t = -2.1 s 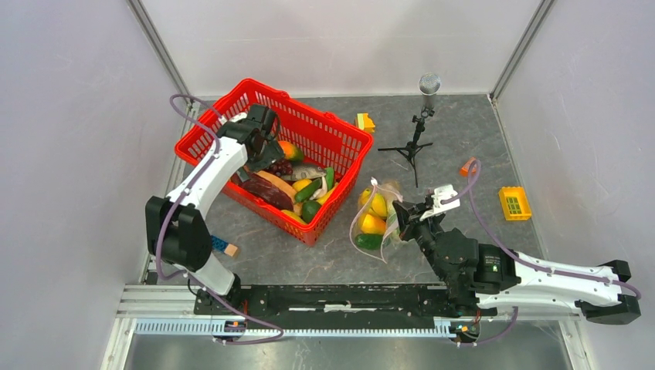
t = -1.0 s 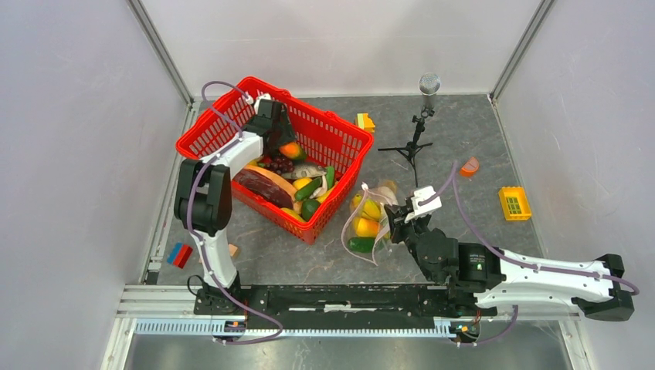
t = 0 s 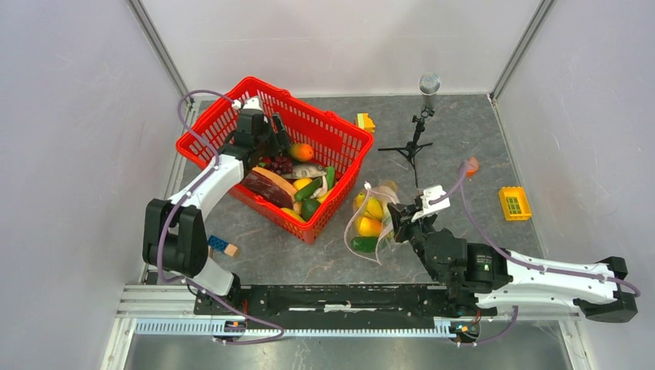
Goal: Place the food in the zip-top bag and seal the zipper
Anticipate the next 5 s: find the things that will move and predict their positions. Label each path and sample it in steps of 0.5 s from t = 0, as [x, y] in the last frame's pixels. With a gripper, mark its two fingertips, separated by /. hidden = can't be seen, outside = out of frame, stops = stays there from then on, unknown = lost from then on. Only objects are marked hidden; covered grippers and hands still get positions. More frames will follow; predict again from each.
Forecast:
round dark green toy avocado: [310, 208] [309, 207] [306, 204] [303, 201] [302, 199] [302, 199] [306, 197] stops
robot's left gripper: [269, 146]/[290, 139] [253, 148]/[277, 136] [253, 150]/[273, 135] [256, 151]/[267, 142] [261, 138]/[281, 128] [291, 153]/[312, 159] [295, 157]/[313, 171] [299, 158]/[310, 167] [299, 167]/[299, 167] [292, 156]/[307, 167] [295, 153]/[312, 167]
robot's right gripper: [391, 202]/[391, 202] [391, 206]/[391, 206] [400, 202]/[400, 202] stops

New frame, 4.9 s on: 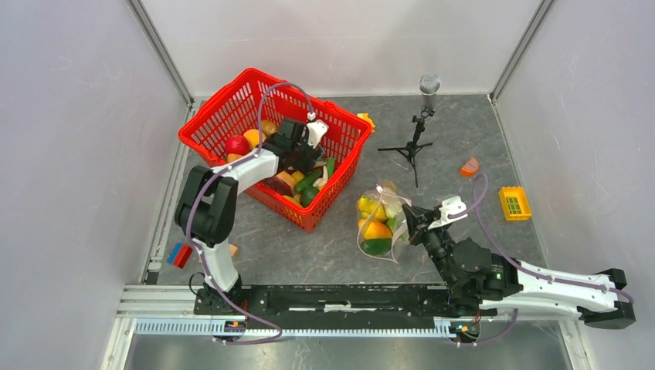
grey toy fish: [308, 164] [305, 164] [305, 163] [302, 146] [302, 136] [318, 145] [337, 178] [356, 190] [375, 201] [379, 210] [374, 214]
robot's left gripper: [295, 153]/[311, 166] [297, 157]/[312, 170] [300, 164]/[305, 168] [293, 149]/[299, 154] [295, 137]/[301, 142] [315, 138]/[318, 146] [341, 177]/[339, 184] [362, 193]/[360, 200] [377, 201]/[378, 207] [387, 199]/[389, 212] [367, 186]/[376, 214]

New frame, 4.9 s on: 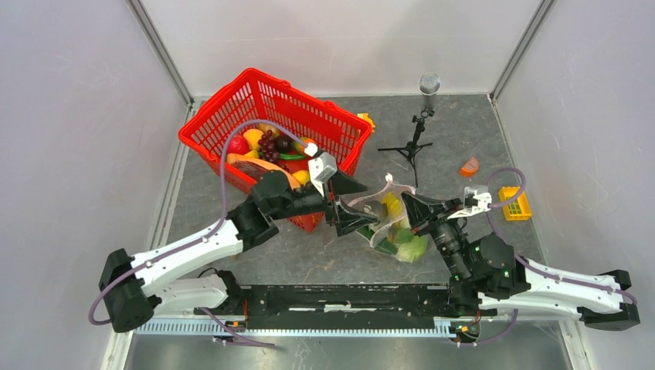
robot's left gripper: [368, 188]/[377, 217] [361, 191]/[372, 211] [351, 204]/[366, 223] [323, 164]/[349, 189] [283, 146]/[312, 155] [297, 174]/[322, 181] [303, 193]/[326, 199] [300, 196]/[324, 204] [308, 204]/[313, 206] [303, 186]/[325, 195] [309, 194]/[324, 200]

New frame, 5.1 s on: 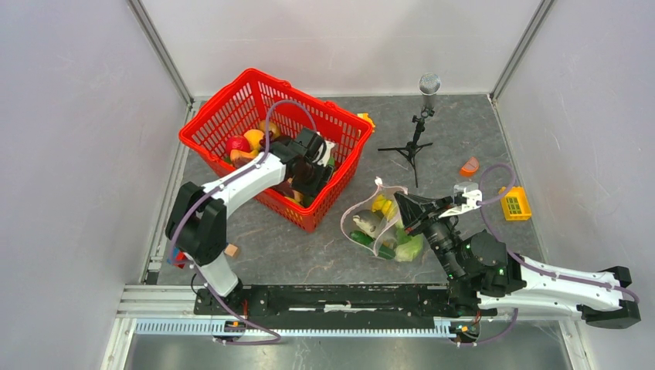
clear zip-top bag with toy food: [383, 222] [382, 222] [378, 223] [376, 225] [378, 227] [381, 229] [390, 228] [399, 226] stops
grey toy fish: [369, 222] [367, 222] [364, 225] [362, 227] [366, 226] [370, 224] [378, 223] [386, 223] stops
round dark green toy avocado: [312, 190] [309, 168] [338, 185] [367, 210] [376, 213] [386, 216] [401, 224] [415, 231] [419, 234] stops
robot's left gripper: [309, 194]/[324, 199] [302, 162]/[318, 170] [340, 181]/[349, 193] [362, 200]/[373, 214] [361, 197]/[374, 210] [370, 198]/[390, 221] [342, 176]/[363, 202] [327, 175]/[354, 197] [342, 192]/[363, 217] [356, 197]/[377, 220] [369, 208]/[379, 219]
robot's right gripper: [396, 191]/[396, 191] [393, 192]/[394, 192] [386, 194]/[386, 193] [381, 194]/[381, 194] [379, 196]/[380, 196] [392, 194]/[392, 194] [418, 195]/[418, 195] stops

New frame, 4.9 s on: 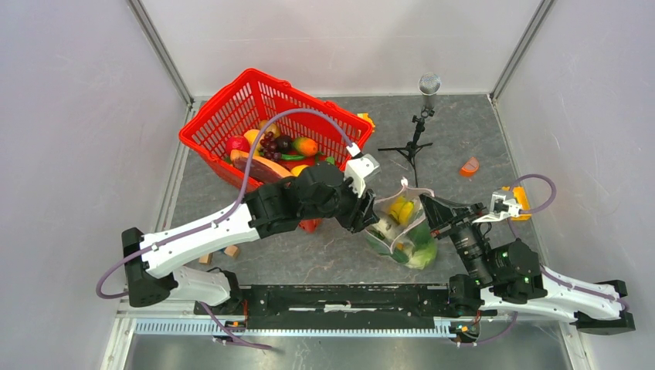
clear zip-top bag with toy food: [400, 226] [400, 226] [399, 225] [400, 219] [397, 215] [396, 211] [397, 210] [398, 210] [401, 210] [408, 211] [402, 198]
grey toy fish: [385, 227] [384, 228] [383, 227] [388, 223] [384, 212] [380, 203] [380, 201] [382, 199] [386, 198] [396, 200] [400, 183]
round dark green toy avocado: [420, 234] [420, 234] [417, 233] [417, 229] [415, 221] [414, 217] [414, 217] [414, 218] [418, 219] [420, 226] [411, 220]
robot's left gripper: [369, 207]/[379, 219] [371, 209]/[379, 218] [373, 210]/[373, 210] [379, 197]/[379, 197] [375, 185]/[375, 185] [377, 173]/[377, 173] [379, 171]/[379, 171] [380, 171]/[380, 171] [389, 171]/[389, 171] [398, 169]/[398, 169] [405, 150]/[405, 150]
robot's right gripper: [421, 193]/[421, 193] [421, 193]/[421, 193] [412, 196]/[414, 195] [391, 209]/[400, 198] [432, 174]/[449, 165] [452, 179]/[470, 175] [441, 176]/[464, 172] [458, 147]/[493, 145] [456, 136]/[491, 133] [445, 160]/[466, 153] [434, 171]/[451, 152]

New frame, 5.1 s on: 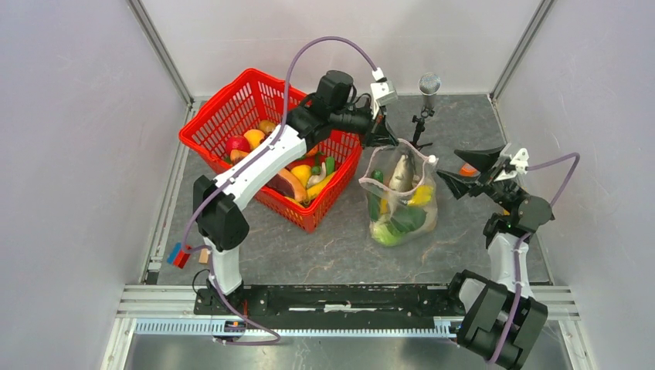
clear zip-top bag with toy food: [400, 193] [404, 191] [403, 192] [405, 193] [410, 192] [414, 191] [412, 194] [409, 198] stops
grey toy fish: [401, 178] [403, 177] [404, 178] [406, 178] [410, 176] [413, 174] [410, 180] [407, 189] stops
robot's left gripper: [400, 144]/[400, 144] [403, 146]/[403, 146] [405, 150]/[405, 150] [403, 155]/[403, 155] [389, 128]/[395, 151] [423, 143]/[425, 178] [436, 140]/[437, 175] [442, 154]/[441, 181] [438, 170]/[437, 179] stops
robot's right gripper: [439, 169]/[455, 150] [442, 164]/[449, 154] [429, 171]/[432, 162] [430, 166]/[430, 166] [432, 170]/[432, 170] [431, 168]/[431, 168] [432, 172]/[432, 172] [430, 176]/[430, 176] stops

